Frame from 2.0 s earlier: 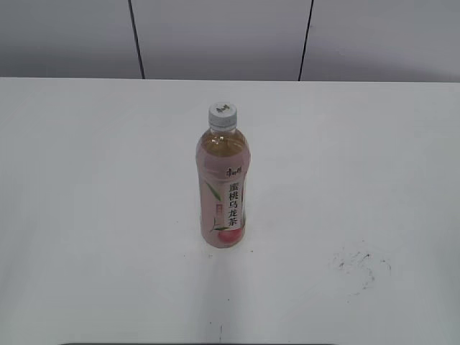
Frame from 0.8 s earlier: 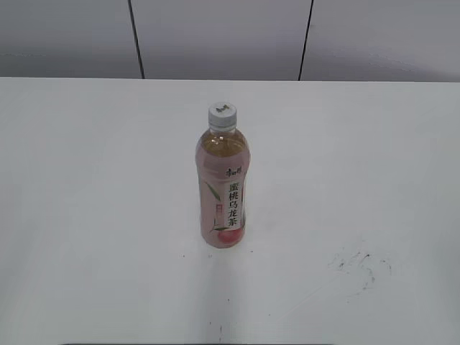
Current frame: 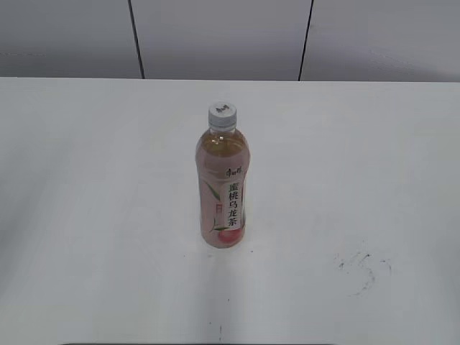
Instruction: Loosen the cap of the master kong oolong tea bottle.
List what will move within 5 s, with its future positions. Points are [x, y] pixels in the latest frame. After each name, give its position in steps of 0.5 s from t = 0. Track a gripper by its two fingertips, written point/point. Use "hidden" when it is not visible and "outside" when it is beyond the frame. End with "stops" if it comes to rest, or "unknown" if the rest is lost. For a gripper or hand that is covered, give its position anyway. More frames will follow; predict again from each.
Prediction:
pink oolong tea bottle: [223, 183] [223, 183] [223, 183] [223, 183] [223, 183] [223, 183] [223, 183] [223, 183] [224, 183] [229, 186] [247, 197]
white bottle cap: [223, 114] [223, 114] [223, 114] [223, 114] [223, 114] [223, 114] [223, 114] [223, 115] [224, 115] [229, 118] [249, 127]
robot's left gripper: outside [46, 88]/[78, 95] [138, 155]/[169, 178] [174, 184]/[201, 208] [194, 173]/[217, 196] [214, 163]/[235, 188] [226, 164]/[247, 187] [230, 167]/[245, 186] [230, 167]/[246, 186] [233, 168]/[249, 187] [261, 182]/[277, 205]
robot's right gripper: outside outside outside outside outside outside outside outside [424, 151]/[453, 135] [282, 108]/[312, 92] [278, 93]/[310, 79]

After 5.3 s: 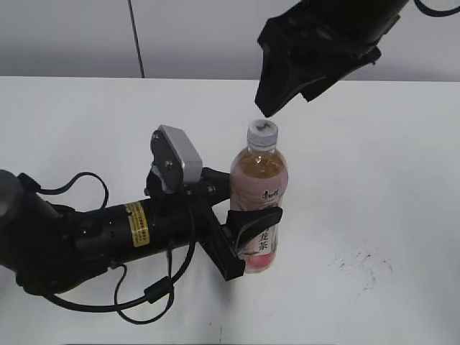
robot's right gripper: [267, 107]/[299, 93] [249, 136]/[280, 120] [253, 142]/[273, 133] [253, 138]/[275, 135] [259, 147]/[261, 129] [261, 149]/[252, 126] [231, 108]/[265, 95] [238, 113]/[280, 111] [234, 131]/[274, 128] [243, 133]/[270, 130] [238, 136]/[270, 133]

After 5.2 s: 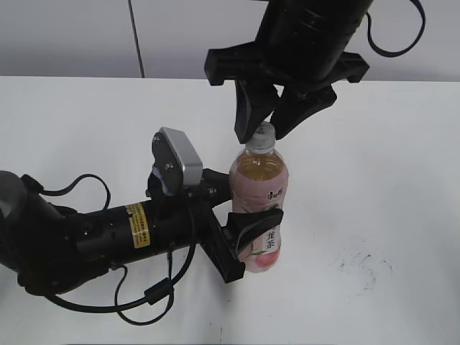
robot's right gripper: [241, 136]/[269, 132] [245, 139]/[266, 133] [256, 145]/[256, 127] [255, 155]/[253, 123] [227, 118]/[273, 112] [248, 141]/[274, 137] [263, 148]/[260, 129] [256, 160]/[251, 120] [235, 95]/[279, 85] [239, 140]/[279, 132] [260, 147]/[259, 128]

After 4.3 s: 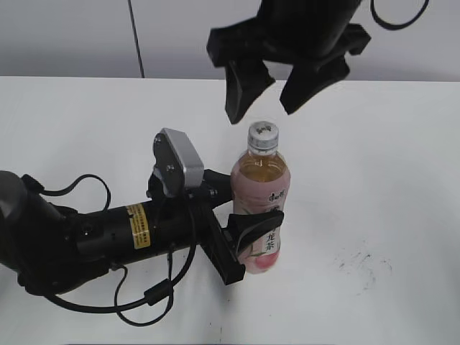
robot's right gripper: [236, 116]/[281, 107] [251, 142]/[268, 133] [263, 149]/[253, 129] [227, 124]/[248, 90] [236, 102]/[285, 94] [255, 142]/[276, 136] [271, 148]/[262, 127] [233, 160]/[228, 116] [228, 80]/[275, 73] [241, 131]/[279, 126] [252, 141]/[269, 130]

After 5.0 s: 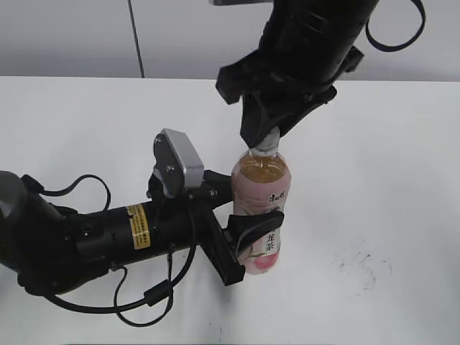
white bottle cap: [264, 135] [264, 135] [264, 135] [264, 135] [264, 135] [265, 136] [265, 114] [265, 89] [302, 65] [341, 118] [359, 187]
robot's right gripper: [251, 140]/[270, 131] [264, 146]/[257, 125] [262, 154]/[252, 120] [210, 80]/[247, 59] [228, 99]/[277, 96] [251, 139]/[277, 135] [264, 146]/[264, 127] [271, 146]/[261, 126] [296, 73]/[306, 55] [401, 189]/[421, 184] [377, 239]/[395, 234]

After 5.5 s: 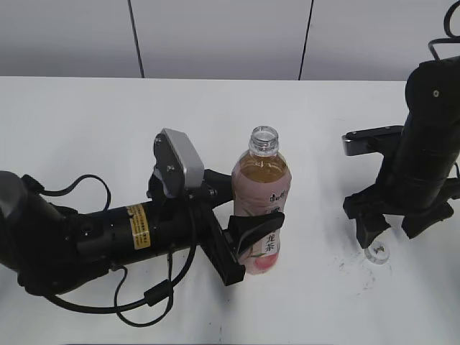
robot's left gripper: [266, 191]/[282, 215] [258, 192]/[277, 220] [225, 213]/[244, 241] [133, 130]/[159, 148] outside/[28, 98] outside outside stops
robot's right gripper: [364, 243]/[403, 233] [367, 247]/[406, 237] [368, 248]/[407, 238] [369, 237]/[408, 226] [368, 237]/[407, 228] [398, 247]/[441, 236] outside outside stops

